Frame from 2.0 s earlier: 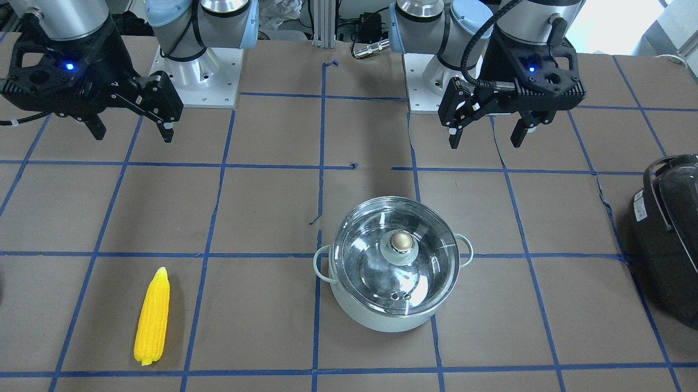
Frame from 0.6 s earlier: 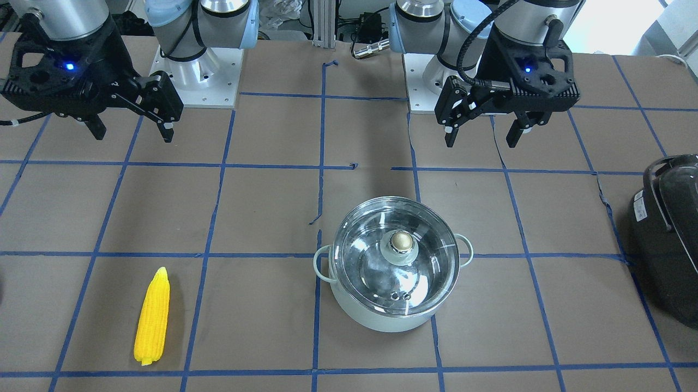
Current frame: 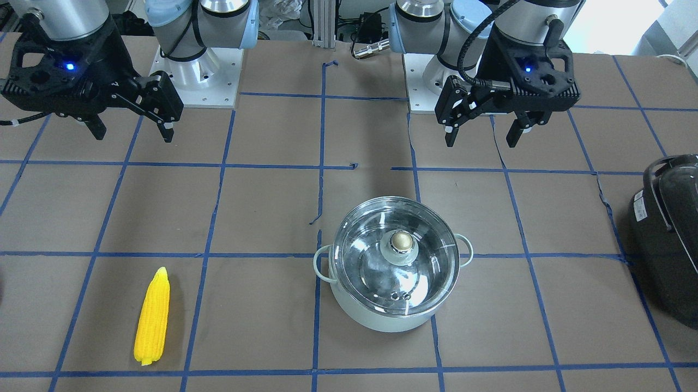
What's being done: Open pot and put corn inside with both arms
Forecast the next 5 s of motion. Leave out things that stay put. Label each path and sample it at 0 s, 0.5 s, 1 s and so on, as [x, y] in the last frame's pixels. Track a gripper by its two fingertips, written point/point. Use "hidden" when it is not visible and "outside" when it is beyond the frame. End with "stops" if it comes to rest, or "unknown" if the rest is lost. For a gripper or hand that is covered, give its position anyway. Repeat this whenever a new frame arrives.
glass pot lid: [395, 255] [395, 255] [395, 255] [395, 255] [395, 255] [395, 255] [395, 255] [395, 255] [395, 255] [428, 257] [480, 259]
robot's left gripper: [507, 144]/[451, 144] [503, 152]/[447, 153] [467, 195]/[413, 196] [425, 237]/[376, 239] [421, 247]/[372, 247] [425, 248]/[377, 246] [418, 247]/[380, 247] [415, 247]/[382, 246] [412, 247]/[386, 247] [422, 246]/[396, 246] [474, 247]/[448, 247]

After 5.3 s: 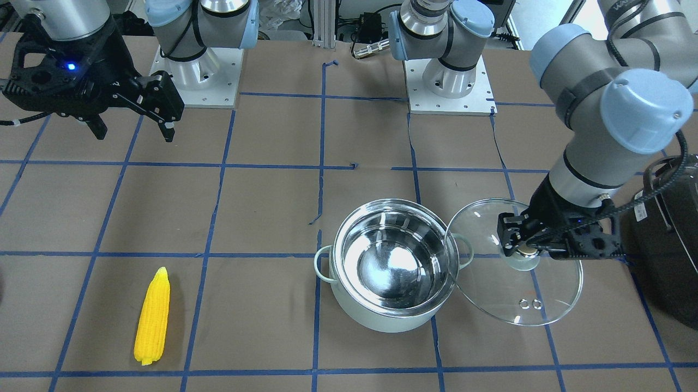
glass pot lid: [515, 261] [537, 261] [545, 260] [540, 261] [536, 261] [535, 263] stops
yellow corn cob: [153, 317] [153, 317] [153, 317] [153, 317] [153, 317] [152, 317] [152, 318] [158, 316] [237, 294] [317, 271] [357, 265]
robot's left gripper: [532, 251]/[506, 252] [573, 248]/[549, 248] [552, 257]/[531, 255] [548, 258]/[528, 255] [550, 258]/[530, 257] [552, 259]/[532, 258] [560, 263]/[534, 262] [576, 248]/[539, 246] [580, 200]/[533, 198] [556, 150]/[502, 149] [532, 137]/[476, 135]
robot's right gripper: [169, 137]/[106, 135] [170, 141]/[108, 138] [164, 192]/[106, 190] [166, 300]/[113, 302] [180, 320]/[135, 323] [170, 319]/[129, 320] [169, 318]/[149, 319] [167, 318]/[150, 319] [218, 301]/[200, 304] [322, 265]/[303, 268] [389, 254]/[373, 257]

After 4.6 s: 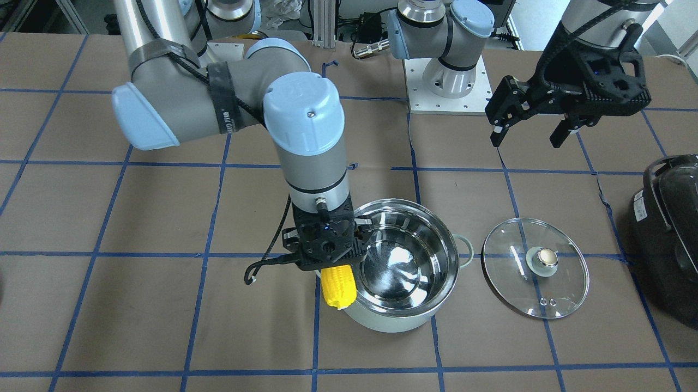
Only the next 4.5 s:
yellow corn cob: [335, 266] [363, 264] [392, 263] [398, 263] [396, 265] stops
robot's left gripper: [550, 145]/[495, 144] [530, 137]/[474, 135] [527, 136]/[472, 134] stops
robot's right gripper: [342, 259]/[324, 262] [396, 255]/[379, 258] [410, 251]/[390, 255] [412, 247]/[365, 256] [330, 240]/[274, 246] [202, 190]/[141, 194] [168, 174]/[104, 174] stops

